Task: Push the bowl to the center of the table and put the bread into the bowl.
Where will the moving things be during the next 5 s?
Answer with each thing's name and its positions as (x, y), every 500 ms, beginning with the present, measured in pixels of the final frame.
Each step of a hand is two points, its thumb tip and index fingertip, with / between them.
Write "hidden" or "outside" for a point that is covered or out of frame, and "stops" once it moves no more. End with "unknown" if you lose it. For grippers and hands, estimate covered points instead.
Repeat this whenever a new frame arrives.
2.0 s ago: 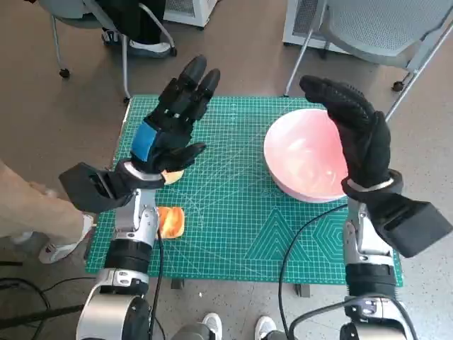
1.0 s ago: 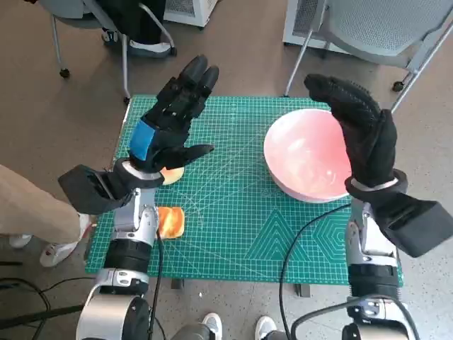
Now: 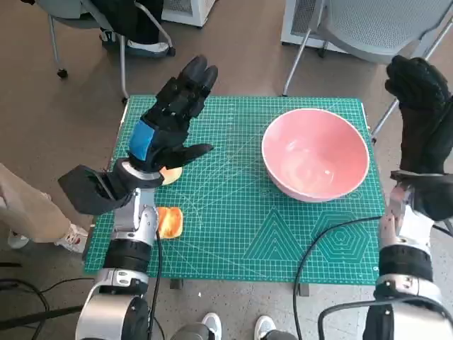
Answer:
pink bowl: (317, 156) (317, 156) (317, 156) (317, 156) (317, 156) (317, 156) (317, 156) (316, 156) (307, 157) (293, 158) (279, 160)
left robot hand: (212, 147)/(214, 67) (210, 145)/(211, 65) (208, 147)/(211, 67) (204, 147)/(207, 66) (200, 148)/(203, 67) (198, 149)/(201, 68) (196, 149)/(197, 69) (194, 148)/(195, 68) (193, 148)/(194, 67) (190, 148)/(189, 66) (187, 147)/(186, 66)
right robot hand: (452, 97)/(394, 60) (452, 96)/(405, 64) (452, 88)/(411, 79) (442, 101)/(403, 96) (436, 112)/(398, 109) (433, 116)/(396, 115) (431, 119)/(394, 118) (417, 121)/(381, 119) (400, 123)/(366, 121) (384, 123)/(350, 122) (367, 122)/(335, 122)

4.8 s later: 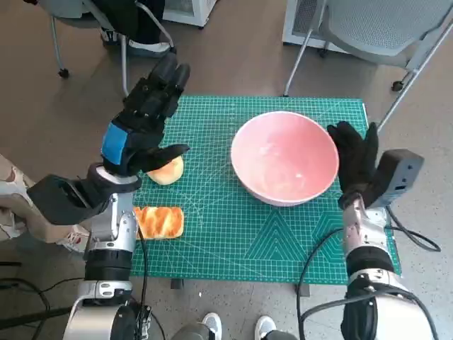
pink bowl: (285, 159) (272, 161) (264, 163) (260, 164) stops
left robot hand: (188, 147)/(186, 66) (186, 147)/(185, 67) (186, 147)/(184, 67) (185, 147)/(184, 68) (186, 148)/(184, 68) (186, 149)/(185, 69) (189, 151)/(187, 71) (193, 152)/(192, 74) (180, 193)/(188, 101) (146, 231)/(166, 139) (136, 253)/(161, 168)
right robot hand: (374, 123)/(340, 123) (358, 120)/(326, 121) (349, 118)/(317, 119) (342, 117)/(311, 119) (345, 110)/(309, 108) (355, 93)/(307, 80) (358, 86)/(299, 66) (350, 94)/(283, 71) (350, 98)/(283, 74) (344, 101)/(277, 77) (342, 101)/(275, 78)

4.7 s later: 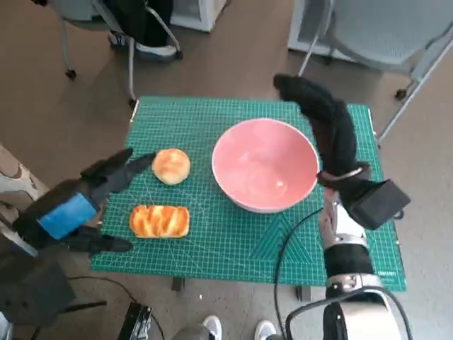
long striped bread: (154, 222) (154, 222) (154, 222) (154, 222) (154, 222) (154, 222) (154, 222) (154, 222) (155, 220) (156, 204) (156, 205)
left robot hand: (132, 246)/(156, 154) (138, 258)/(164, 176) (145, 256)/(180, 183) (151, 255)/(184, 184) (154, 254)/(185, 184) (156, 251)/(184, 186) (156, 247)/(182, 190) (157, 245)/(182, 192) (158, 238)/(183, 190) (160, 222)/(178, 187) (160, 222)/(178, 188)
right robot hand: (342, 102)/(275, 79) (343, 100)/(275, 78) (344, 99)/(276, 78) (350, 100)/(280, 78) (352, 101)/(282, 80) (353, 102)/(283, 81) (354, 103)/(284, 83) (356, 103)/(285, 82) (357, 103)/(285, 82) (362, 102)/(288, 80) (362, 101)/(289, 79)

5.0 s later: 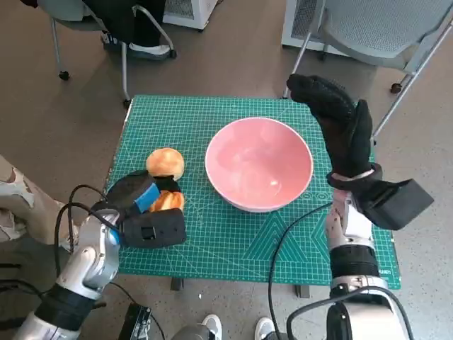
long striped bread: (156, 205) (155, 207) (154, 205) (151, 201) (154, 177) (179, 152) (230, 135) (257, 129) (259, 130) (256, 142) (252, 177)
left robot hand: (160, 222)/(178, 188) (159, 225)/(178, 191) (158, 225)/(177, 189) (155, 222)/(176, 184) (157, 200)/(180, 159) (180, 174)/(207, 130) (230, 156)/(257, 113) (257, 149)/(282, 109) (259, 149)/(283, 111) (257, 155)/(285, 114) (256, 161)/(289, 109)
right robot hand: (362, 101)/(289, 79) (362, 101)/(288, 79) (360, 101)/(287, 79) (358, 101)/(285, 81) (355, 99)/(283, 81) (355, 100)/(282, 81) (360, 104)/(286, 84) (369, 107)/(295, 84) (375, 109)/(302, 84) (378, 110)/(305, 83) (380, 109)/(305, 82)
human hand: outside outside outside outside outside outside (27, 117)/(31, 130) (88, 106)/(86, 118) (129, 96)/(122, 106) (142, 93)/(133, 101) (140, 93)/(132, 101)

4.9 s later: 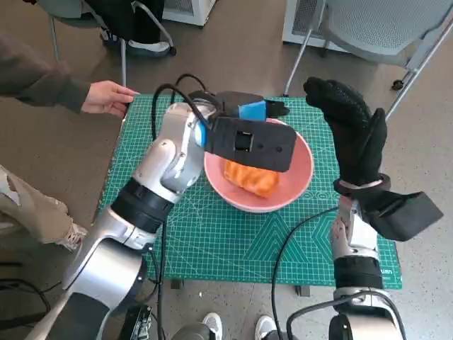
left robot hand: (256, 161)/(289, 110) (257, 161)/(292, 101) (221, 163)/(261, 89) (189, 170)/(220, 88) (158, 179)/(176, 90) (150, 186)/(168, 101) (160, 187)/(179, 114) (164, 184)/(180, 121) (163, 181)/(177, 126) (163, 181)/(175, 131) (164, 183)/(174, 134)
right robot hand: (380, 108)/(306, 82) (379, 109)/(304, 83) (379, 109)/(305, 83) (374, 109)/(301, 84) (368, 108)/(296, 86) (365, 107)/(293, 86) (368, 107)/(295, 86) (372, 107)/(299, 86) (375, 107)/(302, 85) stops

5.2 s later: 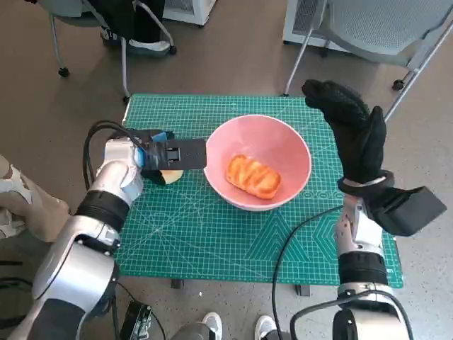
round bread bun: (165, 166) (165, 166) (165, 166) (165, 166) hidden hidden hidden hidden hidden hidden (165, 115)
left robot hand: (164, 183)/(174, 135) (170, 185)/(180, 136) (173, 187)/(184, 140) (174, 189)/(185, 142) (175, 190)/(186, 143) (172, 184)/(182, 143) (170, 179)/(179, 143) (169, 179)/(179, 144) (168, 167)/(181, 134) (168, 153)/(184, 120) (168, 138)/(188, 107)
right robot hand: (378, 107)/(304, 84) (378, 108)/(304, 86) (384, 112)/(310, 89) (387, 115)/(313, 92) (389, 115)/(314, 92) (390, 114)/(315, 92) (390, 113)/(315, 91) (389, 112)/(314, 90) (386, 110)/(311, 88) (383, 109)/(307, 86) (379, 107)/(304, 84)

